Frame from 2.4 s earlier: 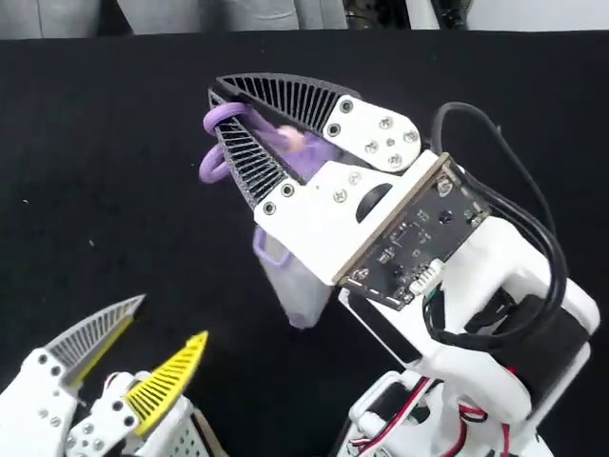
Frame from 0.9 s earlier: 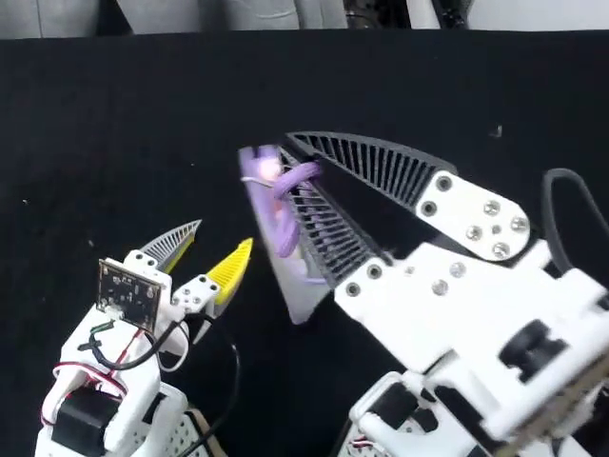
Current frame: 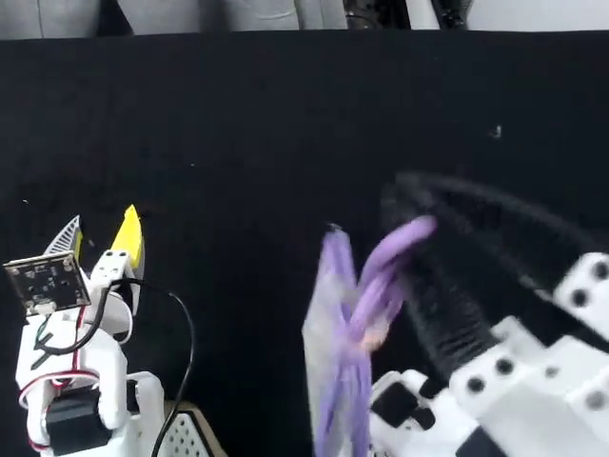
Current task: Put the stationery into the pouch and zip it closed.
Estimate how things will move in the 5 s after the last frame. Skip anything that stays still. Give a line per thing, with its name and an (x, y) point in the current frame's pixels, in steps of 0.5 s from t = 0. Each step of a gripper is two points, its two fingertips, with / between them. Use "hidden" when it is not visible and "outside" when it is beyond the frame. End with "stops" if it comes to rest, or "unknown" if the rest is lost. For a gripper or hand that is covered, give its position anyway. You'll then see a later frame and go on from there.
purple mesh zipper pouch: (338, 367) (324, 400) (283, 260) (246, 201) (230, 235) (227, 259) (246, 278) (238, 280) (226, 270) (231, 266) (223, 266)
left gripper: (79, 215)/(132, 205) (77, 215)/(130, 205) (64, 219)/(117, 205) (57, 221)/(111, 206) (58, 224)/(111, 209) (78, 236)/(132, 233) (114, 276)/(169, 296) (137, 303)/(192, 336) (153, 306)/(207, 344) (171, 308)/(225, 348) (186, 263)/(239, 289)
right gripper: (385, 193)/(398, 178) (206, 112)/(215, 100) (167, 32)/(178, 29) (144, 0)/(155, 0) (147, 21)/(159, 12) (182, 42)/(192, 29) (227, 37)/(237, 25) (222, 12)/(232, 8) (211, 0)/(222, 0) (219, 0)/(230, 0) (224, 0)/(235, 0)

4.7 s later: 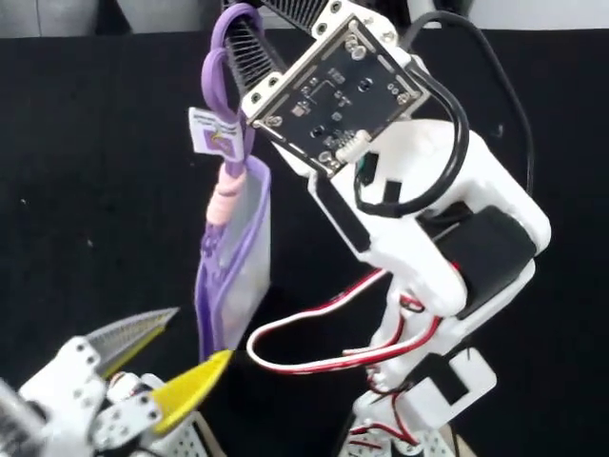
purple mesh zipper pouch: (233, 265) (218, 267) (213, 261) (227, 237) (222, 234) (218, 223) (243, 199) (262, 180) (254, 186) (257, 193) (274, 197)
left gripper: (179, 308)/(232, 350) (187, 248)/(234, 264) (188, 246)/(209, 247) (206, 252)/(222, 261) (187, 256)/(206, 261) (163, 245)/(190, 252) (148, 231)/(202, 242) (138, 223)/(211, 238) (141, 240)/(211, 254) (142, 249)/(211, 263) (143, 250)/(211, 265)
right gripper: (223, 0)/(233, 0) (233, 0)/(244, 0) (296, 0)/(307, 0) (409, 0)/(421, 0) (424, 0)/(436, 0) (399, 8)/(410, 8) (334, 29)/(344, 27) (275, 49)/(283, 45) (240, 67)/(248, 63) (244, 126)/(252, 121) (282, 216)/(295, 210)

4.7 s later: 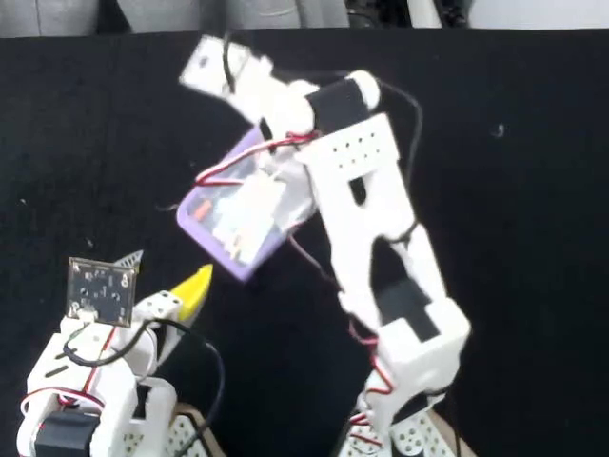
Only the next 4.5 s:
purple mesh zipper pouch: (262, 195) (278, 198) stops
left gripper: (143, 250)/(211, 265) (143, 251)/(212, 265) (144, 250)/(200, 261) (137, 241)/(145, 241) (123, 254)/(131, 253) (131, 273)/(137, 272) (140, 292)/(146, 292) (141, 299)/(147, 298) stops
right gripper: (256, 160)/(265, 156) (291, 234)/(309, 225) (294, 220)/(327, 202) (316, 169)/(338, 158) (357, 169)/(371, 164) (371, 200)/(381, 197) (387, 239)/(396, 236) (402, 268)/(411, 266) (406, 291)/(415, 289) (406, 291)/(415, 289)

